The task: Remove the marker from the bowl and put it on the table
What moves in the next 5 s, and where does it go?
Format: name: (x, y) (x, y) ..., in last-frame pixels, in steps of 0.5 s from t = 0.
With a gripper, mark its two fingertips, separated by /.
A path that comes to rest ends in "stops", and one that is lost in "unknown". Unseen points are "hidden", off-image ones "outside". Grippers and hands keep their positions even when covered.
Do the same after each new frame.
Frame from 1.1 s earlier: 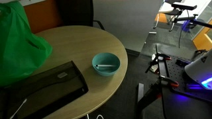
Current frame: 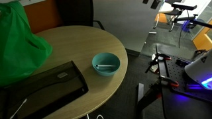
white marker: (105, 66) (105, 66) (105, 66) (105, 66) (105, 66) (105, 66) (105, 66) (106, 66) (105, 55) (104, 43) (106, 41)
gripper: (144, 3)/(152, 8) (131, 29)/(135, 38) (121, 38)/(124, 47) (120, 39)/(124, 48) (114, 47)/(115, 58) (109, 56)/(109, 66) (105, 61)/(104, 70) (103, 66)/(103, 68) (101, 61)/(101, 62) (101, 43)/(101, 44) (104, 41)/(104, 42)

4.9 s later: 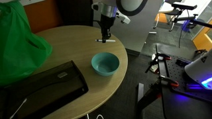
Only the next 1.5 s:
white marker: (105, 41) (108, 42) (109, 46) (109, 48)
gripper: (103, 41)/(104, 42) (106, 42)/(107, 43) (107, 44)/(108, 46) (107, 35)/(111, 41)

